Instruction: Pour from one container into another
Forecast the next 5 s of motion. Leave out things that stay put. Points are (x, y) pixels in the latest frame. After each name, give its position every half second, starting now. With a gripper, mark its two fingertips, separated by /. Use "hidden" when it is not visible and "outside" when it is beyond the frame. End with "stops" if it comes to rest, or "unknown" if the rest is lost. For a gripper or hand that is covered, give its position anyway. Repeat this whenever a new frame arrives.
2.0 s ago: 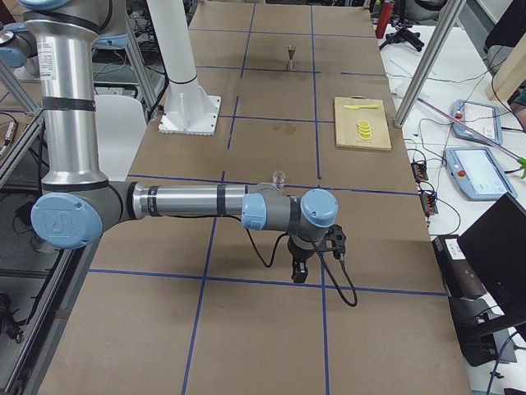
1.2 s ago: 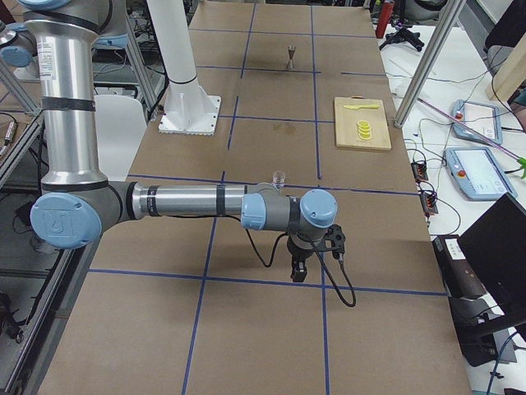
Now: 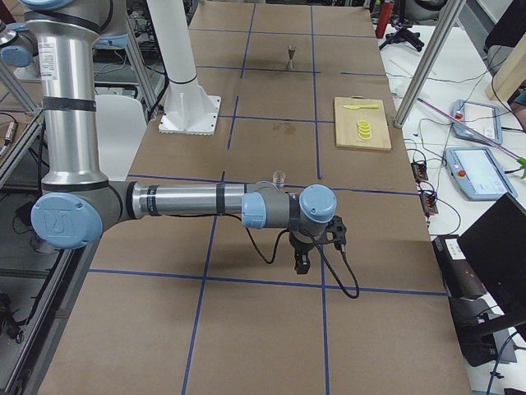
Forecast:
robot's left gripper: outside/(302, 5) outside/(312, 4) (324, 10)/(317, 19) (315, 22)/(310, 29) (301, 32)/(297, 38) (292, 38)/(289, 44) (286, 42)/(283, 49) (284, 51)/(281, 59) (285, 57)/(282, 65) stops

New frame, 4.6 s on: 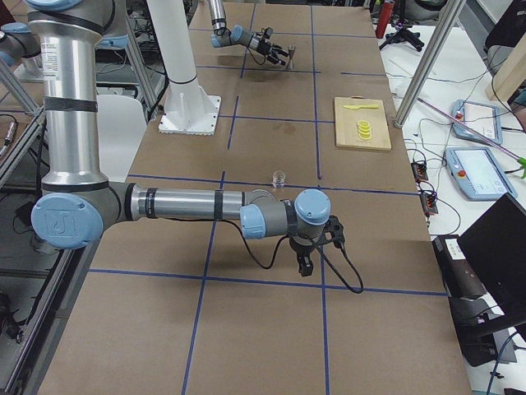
robot's left gripper: (285, 60)/(283, 68) (286, 59)/(284, 67) (287, 60)/(285, 68) (291, 58)/(289, 66) (293, 59)/(292, 66) (294, 62)/(293, 64) (294, 61)/(294, 63) stops
robot's right gripper: (295, 244)/(301, 270) (295, 243)/(302, 270) (296, 243)/(303, 269) (296, 242)/(303, 269) (296, 242)/(303, 269) (296, 242)/(304, 268) (298, 240)/(306, 266) (302, 229)/(310, 255) (303, 201)/(308, 226) (297, 173)/(300, 196) (281, 162)/(284, 182)

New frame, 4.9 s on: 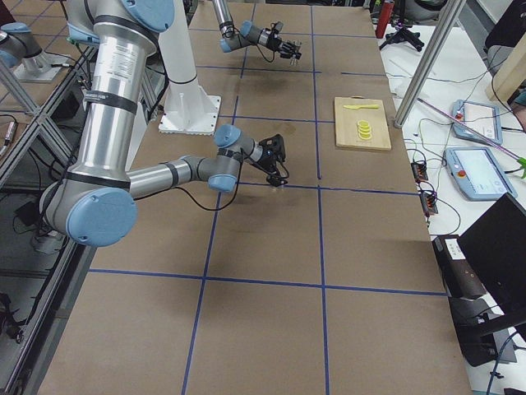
small clear glass cup: (279, 179) (279, 179) (279, 179) (279, 179) (279, 179) (279, 179) (279, 179) (279, 179) (281, 174) (285, 164) (288, 150)
robot's right gripper: (284, 164)/(287, 184) (270, 157)/(273, 174) (270, 161)/(271, 177) (271, 165)/(272, 181) (272, 168)/(272, 184) (273, 170)/(273, 186) (277, 174)/(277, 190) (280, 176)/(280, 190) (283, 178)/(282, 187) (288, 166)/(288, 174) (291, 150)/(292, 159)

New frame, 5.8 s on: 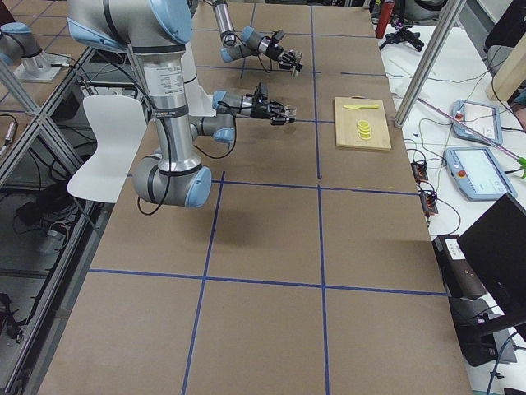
steel jigger: (297, 64) (290, 75) (283, 85) (276, 90) (273, 93) stops
small clear glass cup: (290, 113) (287, 96) (284, 84) (281, 83) (279, 82) (277, 81) stops
robot's left gripper: (300, 72)/(298, 74) (293, 88)/(290, 90) (286, 98)/(283, 100) (279, 99)/(275, 100) (277, 103)/(273, 104) stops
robot's right gripper: (293, 113)/(294, 120) (288, 98)/(290, 105) (283, 88)/(286, 94) (282, 86)/(285, 91) (280, 84)/(283, 89) (278, 84)/(281, 88) (275, 83)/(279, 87) stops

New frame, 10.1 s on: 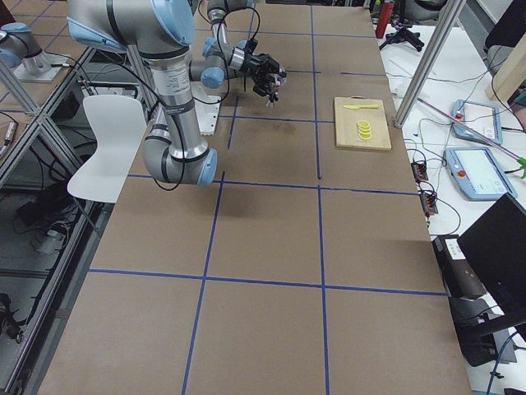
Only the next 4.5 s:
steel jigger: (272, 95) (272, 95) (272, 95) (273, 95) (278, 90) (283, 85) (288, 74) (293, 57) (296, 43) (293, 36)
small clear glass cup: (280, 79) (280, 77) (279, 75) (279, 74) (279, 82) (279, 89) (278, 96) (278, 102) (278, 106) (278, 106)
robot's left gripper: (275, 104)/(271, 105) (275, 104)/(271, 105) (275, 104)/(271, 105) (275, 103)/(272, 104) (278, 102)/(274, 103) (284, 97)/(281, 99) (295, 83)/(292, 85) (302, 68)/(300, 70) (299, 49)/(298, 51) (296, 43)/(295, 45)
robot's right gripper: (281, 83)/(286, 77) (281, 83)/(286, 76) (281, 81)/(286, 75) (280, 79)/(285, 76) (279, 77)/(283, 81) (279, 88)/(282, 95) (280, 100)/(282, 107) (283, 105)/(284, 113) stops

